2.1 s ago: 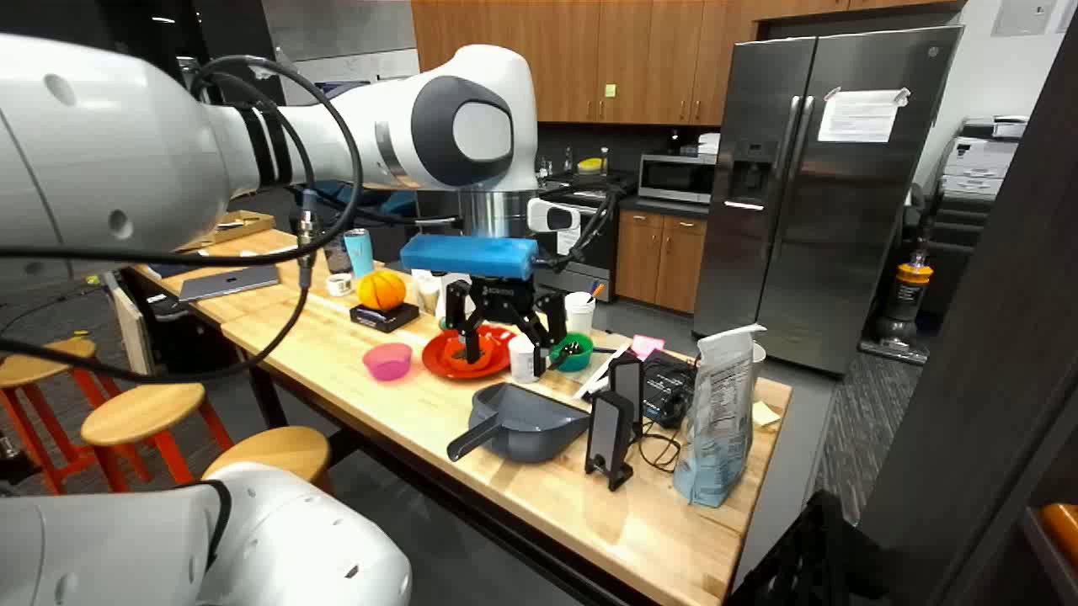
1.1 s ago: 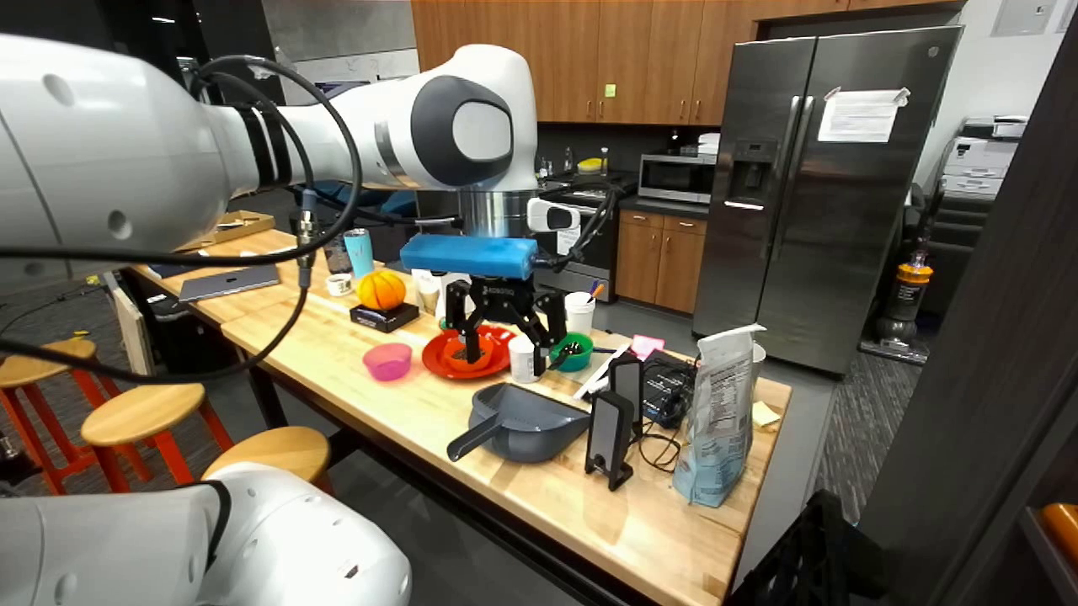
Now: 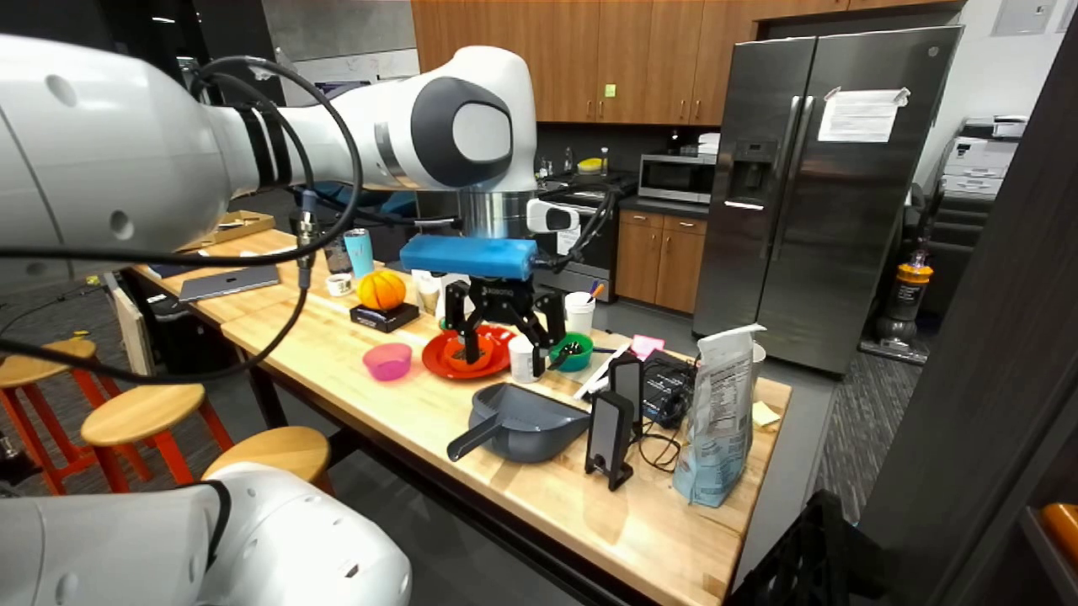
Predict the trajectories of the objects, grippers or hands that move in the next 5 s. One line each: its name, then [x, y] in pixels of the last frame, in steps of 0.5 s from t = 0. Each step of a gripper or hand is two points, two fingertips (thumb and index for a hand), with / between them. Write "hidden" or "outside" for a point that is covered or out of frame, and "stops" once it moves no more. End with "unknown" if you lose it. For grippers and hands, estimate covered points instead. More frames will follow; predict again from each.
gripper: [539, 376]/[478, 365] [550, 368]/[491, 360] [571, 340]/[518, 337] [567, 314]/[520, 312] [567, 309]/[524, 306] [571, 316]/[529, 312] [575, 324]/[533, 320] [579, 328]/[537, 325] [574, 335]/[533, 332] [578, 354]/[538, 348] [577, 368]/[537, 362]

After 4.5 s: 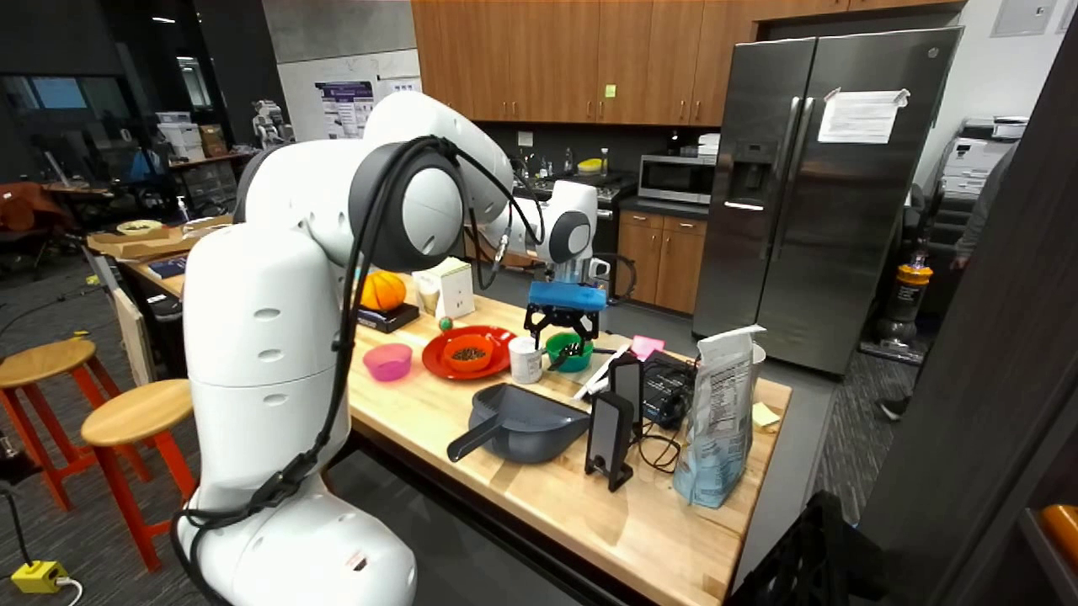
gripper: [579, 355]/[538, 350] [577, 368]/[537, 363] [574, 376]/[535, 370] [575, 375]/[536, 369] [580, 364]/[542, 360] [585, 370]/[547, 364] [588, 372]/[550, 366] [584, 369]/[547, 363] [582, 373]/[545, 366] [580, 377]/[543, 370] [570, 378]/[550, 375]

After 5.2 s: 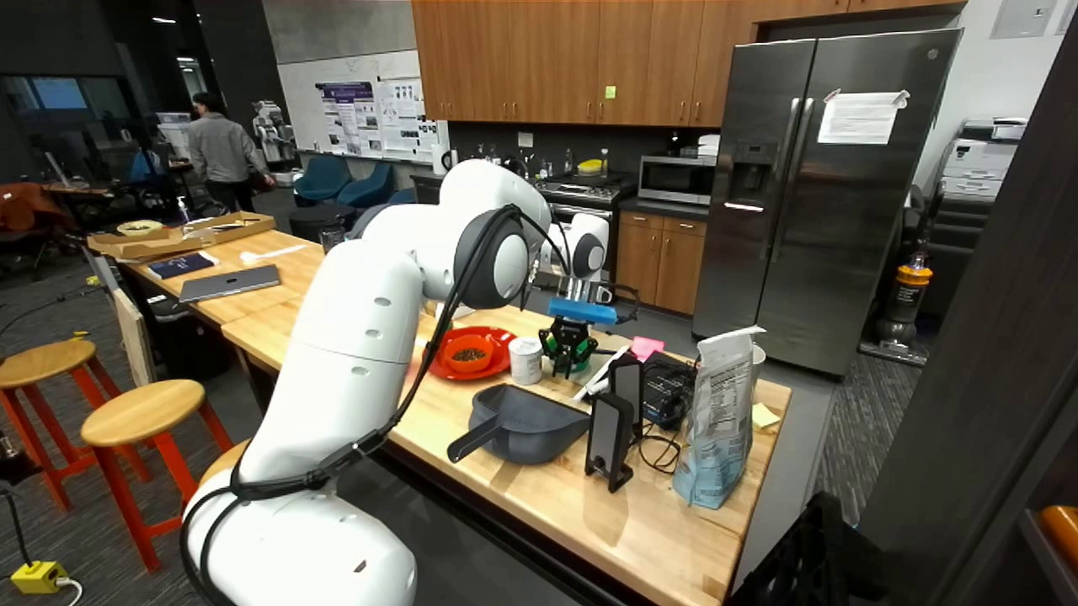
metal spoon: [564, 355] [564, 355] [565, 349] [566, 340] [564, 326] [558, 313] [546, 311] [528, 322] [511, 331] [496, 339] [490, 350]
steel refrigerator door: [846, 202] [846, 202] [846, 202] [846, 202] [858, 205] [881, 211] [899, 213] [911, 214] stops
hand on the left: outside outside outside [767, 313]/[775, 318] [664, 292]/[666, 292] [642, 281]/[638, 283] [638, 280]/[634, 283] [628, 282]/[623, 285] stops
hand on the right: outside outside outside [800, 165]/[783, 168] outside [899, 185]/[913, 193] [904, 203]/[917, 212] [863, 246]/[875, 245] [841, 264]/[854, 260] stops
gripper: [566, 378]/[554, 376] [566, 376]/[556, 375] [569, 370]/[559, 368] [569, 356]/[560, 355] [567, 341]/[557, 341] [560, 328]/[550, 328] [551, 325]/[540, 325] [535, 336]/[524, 336] [513, 349]/[502, 349] [499, 355]/[488, 354] [492, 367]/[481, 367]

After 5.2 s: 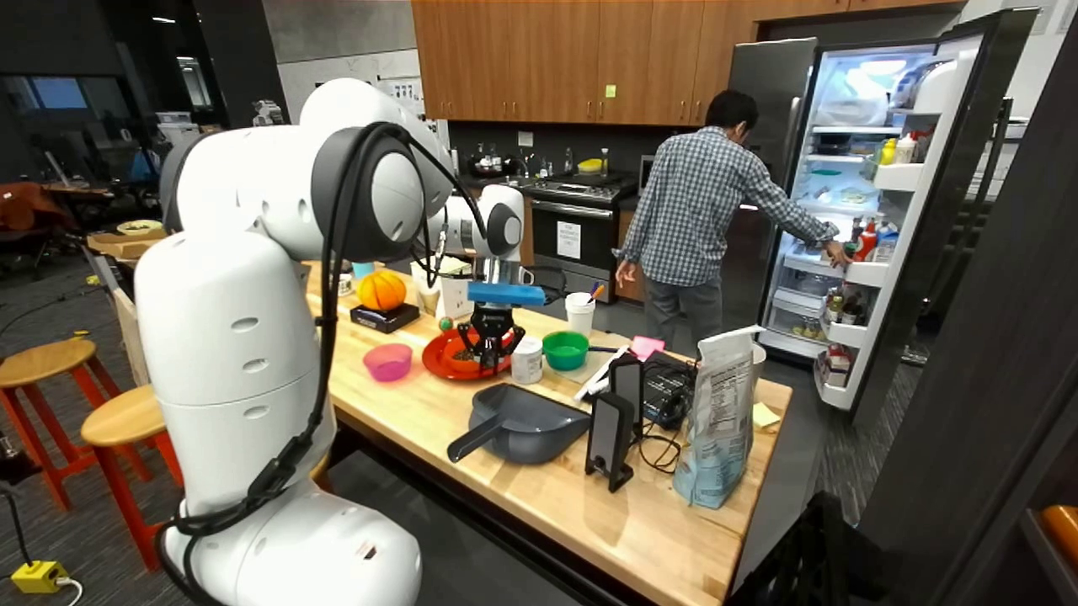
steel refrigerator door: [915, 214] [915, 214] [915, 214] [915, 214] [908, 214] [902, 214] [891, 213] [880, 212] [874, 209] [879, 210] [890, 213]
hand on the left: [625, 283]/[620, 286] [627, 280]/[621, 283] [650, 275]/[646, 278] [675, 271]/[672, 273] outside outside outside outside outside outside outside
hand on the right: [834, 264]/[847, 266] [834, 267]/[846, 268] [829, 275]/[840, 275] [824, 282]/[834, 282] outside outside outside outside outside outside [854, 182]/[866, 177]
gripper: [494, 375]/[482, 375] [502, 383]/[491, 383] [509, 371]/[498, 373] [523, 365]/[513, 368] [525, 351]/[515, 354] [521, 343]/[511, 346] [520, 352]/[511, 355] [516, 359]/[506, 362] [510, 361]/[501, 363] [520, 355]/[512, 358] [539, 339]/[531, 343]

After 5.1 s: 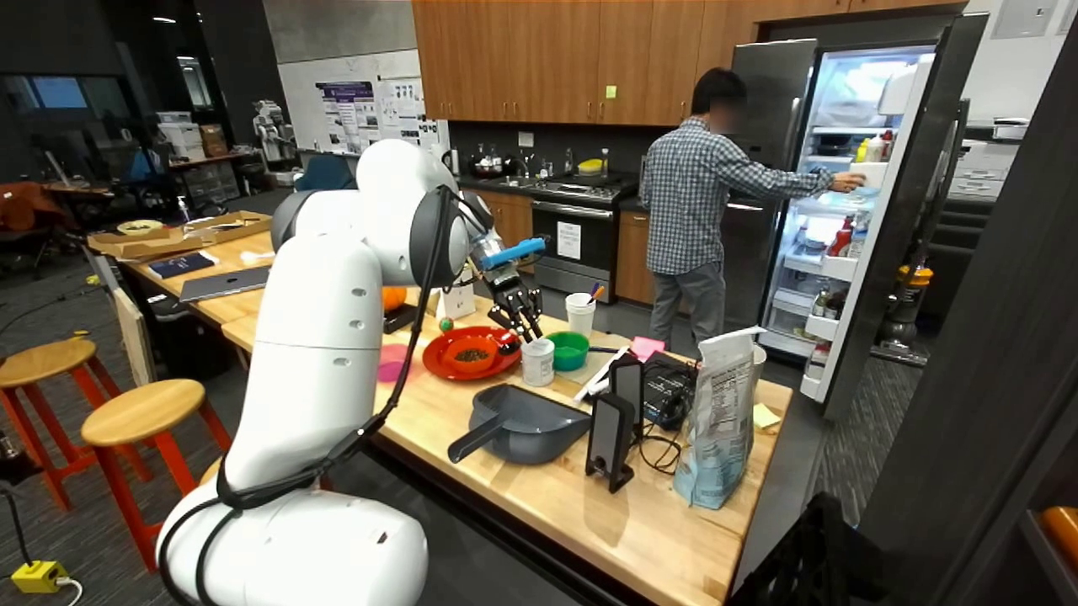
metal spoon: [512, 345] [508, 331] [503, 331] [497, 341] [487, 349] [477, 353] [479, 351] [487, 348] stops
steel refrigerator door: [893, 214] [899, 214] [899, 214] [897, 214] [895, 214] [892, 214] [885, 214] [878, 213] [864, 207] [849, 204] [847, 204]
hand on the right: [854, 182]/[866, 177] [859, 183]/[873, 178] [858, 183]/[872, 178] [857, 182]/[870, 178] [854, 182]/[867, 177] [854, 183]/[866, 178] [887, 195]/[901, 195] [883, 199]/[898, 201] [859, 207]/[875, 212] [930, 247]/[940, 254] outside
gripper: [540, 337]/[532, 341] [537, 322]/[529, 326] [533, 321]/[526, 326] [527, 333]/[519, 337] [518, 342]/[511, 345] [509, 346]/[502, 349] [513, 339]/[506, 343] [528, 337]/[522, 341] [529, 339]/[523, 343] [518, 338]/[512, 342] [521, 336]/[514, 340]

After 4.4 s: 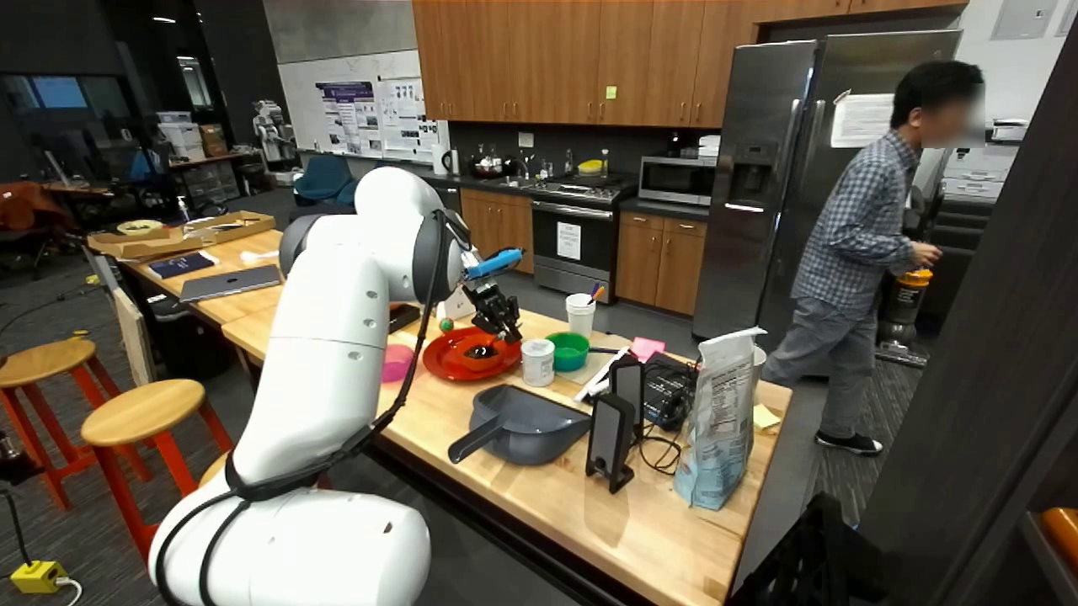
gripper: [520, 339]/[514, 343] [519, 336]/[512, 340] [534, 335]/[528, 340] [543, 336]/[537, 340] [539, 335]/[532, 339] [530, 328]/[524, 332] [539, 331]/[533, 335] [545, 338]/[539, 342] stops

